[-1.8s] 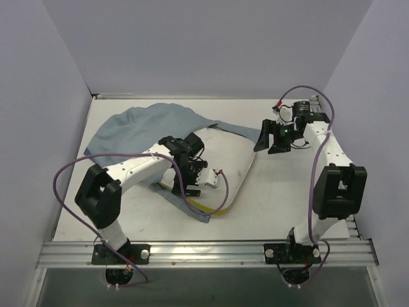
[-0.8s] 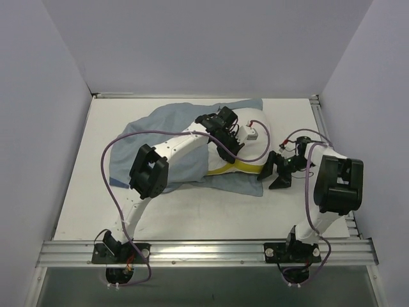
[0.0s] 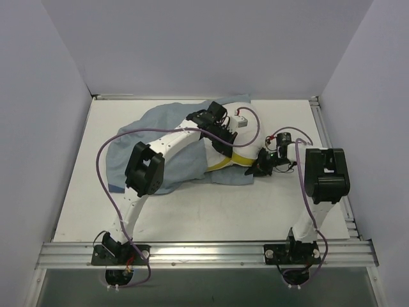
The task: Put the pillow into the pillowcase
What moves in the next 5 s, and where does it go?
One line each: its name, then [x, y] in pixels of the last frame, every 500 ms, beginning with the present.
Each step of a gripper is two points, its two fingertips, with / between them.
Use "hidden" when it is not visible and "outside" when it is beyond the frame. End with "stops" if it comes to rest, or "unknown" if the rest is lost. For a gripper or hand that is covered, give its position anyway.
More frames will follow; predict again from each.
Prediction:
white pillow with yellow trim: [213, 137] [213, 142] [208, 147] [202, 149] [193, 143] [182, 151] [170, 169] [171, 170] [172, 176] [174, 177] [170, 167]
blue fish-print pillowcase: [176, 145] [188, 148] [187, 147] [187, 147] [183, 149] [175, 160] [165, 175] [165, 177] [166, 181] [170, 181] [175, 176]
robot's left gripper: [232, 155]/[232, 155] [219, 167]/[219, 167] [205, 160]/[207, 172] [246, 147]/[249, 160] [225, 147]/[227, 152] [204, 138]/[206, 142] [202, 180]/[201, 186] [202, 186]/[201, 192] [208, 173]/[207, 186] [225, 173]/[225, 183] [206, 148]/[207, 154]
robot's right gripper: [246, 172]/[247, 173] [272, 170]/[273, 171] [261, 181]/[262, 182] [256, 182]/[257, 182] [270, 181]/[270, 182] [270, 178]/[271, 179] [264, 152]/[273, 160] [227, 163]/[242, 168] [235, 173]/[236, 174] [247, 174]/[248, 175] [263, 172]/[264, 173]

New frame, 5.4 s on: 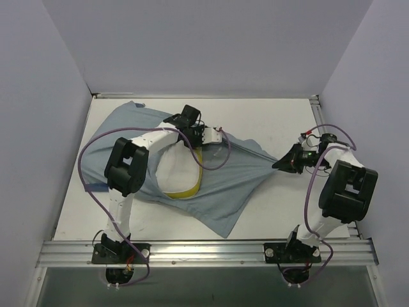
white pillow with yellow trim: [164, 161] [167, 166] [178, 158] [178, 158] [173, 154] [169, 153] [166, 152] [164, 151] [185, 157] [196, 166] [192, 165]
blue fish-print pillowcase: [176, 168] [173, 166] [173, 161] [169, 160] [173, 156] [171, 156] [170, 157] [169, 157] [180, 161] [198, 167] [199, 163]
robot's left gripper: [195, 139]/[195, 146] [223, 157]/[222, 171] [207, 170]/[210, 181] [210, 166]/[214, 177] [199, 166]/[201, 175] [184, 162]/[185, 170] [202, 162]/[207, 175] [155, 145]/[167, 154] [191, 152]/[191, 152] [201, 178]/[205, 181] [202, 149]/[202, 149]
robot's right gripper: [274, 167]/[274, 168] [261, 153]/[262, 154] [258, 137]/[270, 150] [235, 172]/[245, 181] [259, 170]/[259, 171] [266, 173]/[267, 174] [244, 177]/[245, 178] [243, 176]/[243, 176] [240, 179]/[241, 180] [238, 180]/[239, 180] [228, 180]/[229, 180]

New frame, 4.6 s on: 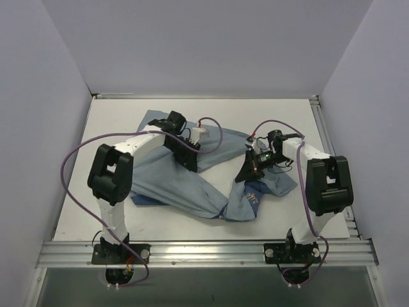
white pillow with yellow trim: [196, 168] [191, 164] [179, 150] [182, 149] [190, 154] [193, 155] [193, 155] [193, 155] [193, 155] [194, 155] [210, 164]
blue fish-print pillowcase: [201, 168] [198, 163] [186, 149] [183, 152] [192, 158] [204, 160] [204, 161] [204, 161] [204, 160] [204, 160] [224, 168]
robot's left gripper: [196, 170]/[197, 171] [209, 160]/[209, 161] [177, 150]/[182, 153] [188, 157]/[194, 165] [210, 159]/[211, 160] [183, 156]/[190, 160] [217, 149]/[225, 160] [212, 150]/[222, 159] [204, 144]/[214, 152] [208, 154]/[208, 154] [248, 160]/[253, 167]
robot's right gripper: [235, 181]/[236, 181] [230, 182]/[231, 182] [210, 160]/[211, 160] [250, 184]/[251, 185] [257, 189]/[258, 189] [286, 185]/[295, 186] [263, 155]/[269, 155] [247, 157]/[249, 157] [245, 135]/[246, 135] [241, 149]/[242, 149] [255, 149]/[259, 152]

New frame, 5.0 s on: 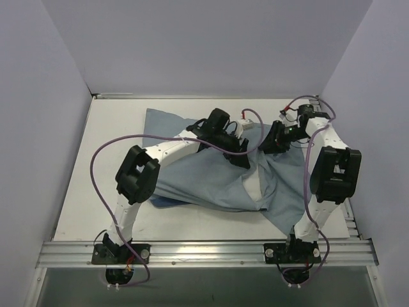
white pillow with yellow trim: [211, 164] [208, 166] [208, 166] [217, 158] [230, 151] [213, 160] [208, 161] [208, 161] [208, 161] hidden [194, 176]
blue fish-print pillowcase: [225, 168] [221, 169] [218, 167] [226, 160] [238, 151] [221, 163] [223, 166] [224, 166] [223, 166] [220, 168] [203, 180]
robot's left gripper: [245, 159]/[250, 166] [175, 122]/[188, 130] [123, 167]/[140, 166] [153, 169]/[153, 169] [191, 131]/[191, 131] [143, 154]/[143, 154] [172, 147]/[184, 161] [186, 153]/[193, 168] [210, 138]/[214, 154] [240, 173]/[240, 173] [204, 158]/[206, 171]
robot's right gripper: [258, 148]/[262, 151] [235, 177]/[246, 179] [236, 180]/[237, 180] [242, 156]/[243, 157] [248, 147]/[249, 147] [244, 162]/[245, 162] [251, 156]/[254, 158] [265, 168]/[269, 170] [257, 172]/[260, 173] [239, 171]/[240, 171] [246, 165]/[251, 170]

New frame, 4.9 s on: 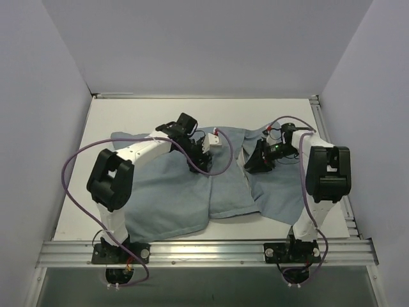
white pillow with yellow trim: [194, 176] [194, 176] [199, 174] hidden [204, 139] [204, 139] [204, 139] [204, 136] hidden hidden hidden
blue fish-print pillowcase: [203, 180] [205, 180] [209, 179] [213, 159] [217, 142] [217, 141] [217, 141] [220, 136] [214, 130] [206, 154] [220, 157]
robot's left gripper: [206, 161]/[208, 173] [173, 141]/[182, 157] [152, 166]/[165, 177] [165, 145]/[171, 149] [131, 133]/[146, 142] [129, 168]/[141, 178] [131, 182]/[140, 193] [131, 171]/[131, 171] [108, 111]/[108, 111] [90, 83]/[90, 83] [119, 97]/[134, 98]
robot's right gripper: [245, 167]/[249, 171] [233, 166]/[242, 166] [266, 176]/[268, 176] [256, 181]/[257, 181] [278, 167]/[296, 164] [278, 176]/[292, 165] [278, 168]/[282, 164] [292, 161]/[293, 160] [316, 110]/[318, 109] [330, 91]/[333, 90] [279, 96]/[300, 88]

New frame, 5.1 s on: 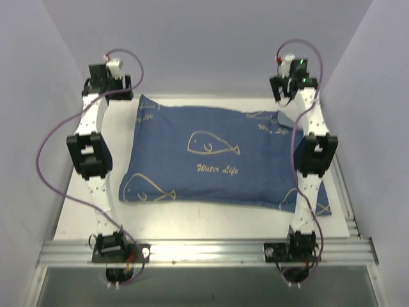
robot's left gripper: [117, 96]/[133, 97] [93, 100]/[114, 100] [136, 139]/[153, 150] [147, 144]/[163, 156] [137, 142]/[154, 153] [137, 145]/[154, 155] [137, 145]/[154, 156] [138, 146]/[155, 157] [135, 146]/[152, 155] [134, 149]/[152, 158] [134, 153]/[151, 161]
robot's right gripper: [279, 98]/[301, 90] [313, 105]/[341, 100] [295, 148]/[306, 146] [281, 134]/[283, 135] [280, 131]/[282, 132] [278, 130]/[287, 132] [277, 131]/[282, 130] [300, 116]/[310, 114] [305, 100]/[328, 93] [283, 131]/[290, 132] [295, 120]/[303, 124]

